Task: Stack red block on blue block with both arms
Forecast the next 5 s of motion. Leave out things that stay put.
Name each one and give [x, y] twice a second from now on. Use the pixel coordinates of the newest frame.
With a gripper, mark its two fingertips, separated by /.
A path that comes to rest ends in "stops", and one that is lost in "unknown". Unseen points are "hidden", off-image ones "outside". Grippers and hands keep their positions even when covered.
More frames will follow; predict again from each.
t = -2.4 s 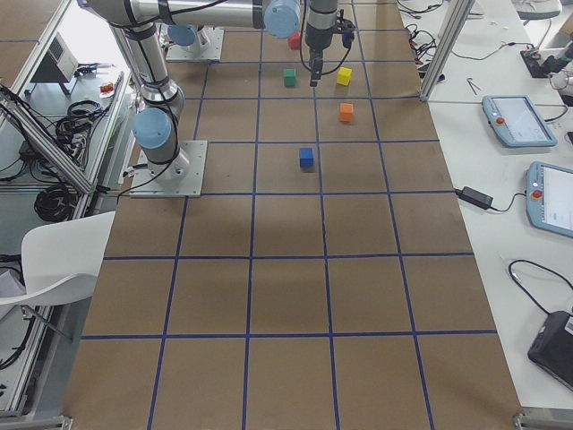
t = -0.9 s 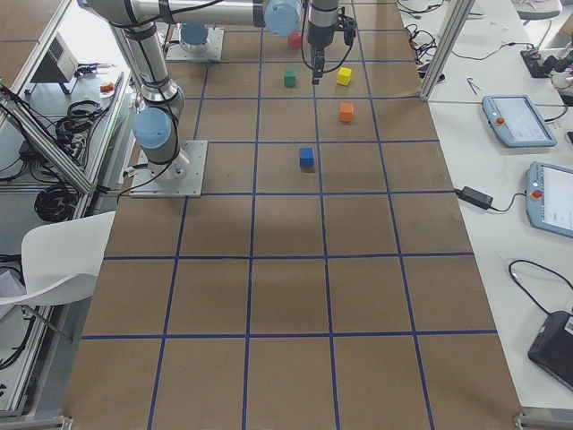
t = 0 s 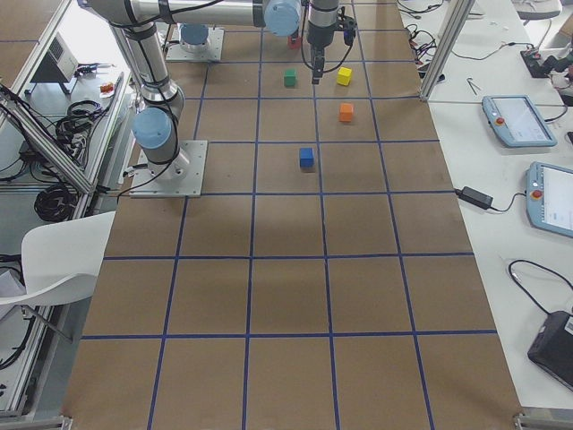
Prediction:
red block: [295, 40] hidden hidden [308, 60] [306, 76] [303, 92] [303, 98] stops
robot's left gripper: [288, 34]/[292, 44] [293, 32]/[295, 38] [307, 28]/[307, 35] [303, 54]/[303, 60] [303, 76]/[303, 82] [302, 87]/[302, 95] [307, 73]/[307, 86] [317, 26]/[320, 38] outside outside outside
robot's right gripper: [315, 65]/[316, 84] [314, 65]/[315, 84] [315, 65]/[316, 84] [314, 66]/[315, 84] [314, 66]/[315, 84] [314, 66]/[315, 84] [314, 66]/[314, 84] [308, 63]/[308, 80] [311, 66]/[307, 80] [307, 81]/[300, 92] [306, 88]/[297, 99]

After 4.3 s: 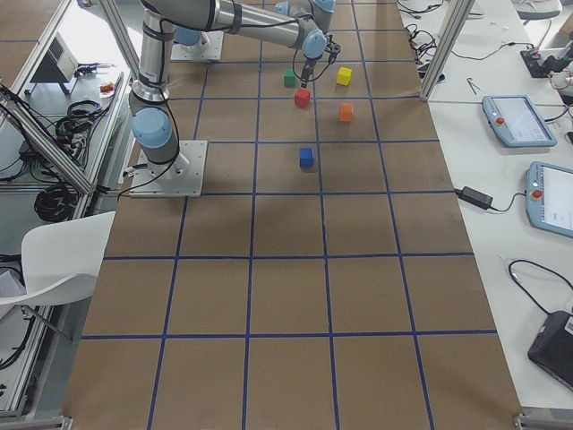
red block: [303, 98] [304, 97] [305, 96] [307, 95] [311, 94] [310, 121] [309, 146] stops
robot's right gripper: [309, 75]/[303, 88] [306, 85]/[298, 96] [305, 91]/[298, 100] [308, 90]/[302, 97] [312, 88]/[308, 96] [309, 115]/[308, 125] [308, 139]/[308, 150] [305, 145]/[305, 156] [302, 147]/[302, 157] [306, 145]/[306, 155] [308, 143]/[308, 153]

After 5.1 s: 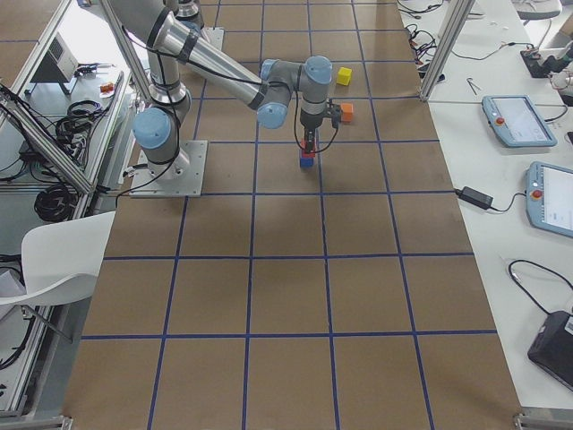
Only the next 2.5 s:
robot's right gripper: [308, 143]/[307, 153] [307, 143]/[307, 154] [310, 134]/[310, 152] [318, 97]/[319, 114] [316, 56]/[317, 72] [315, 59]/[315, 74]

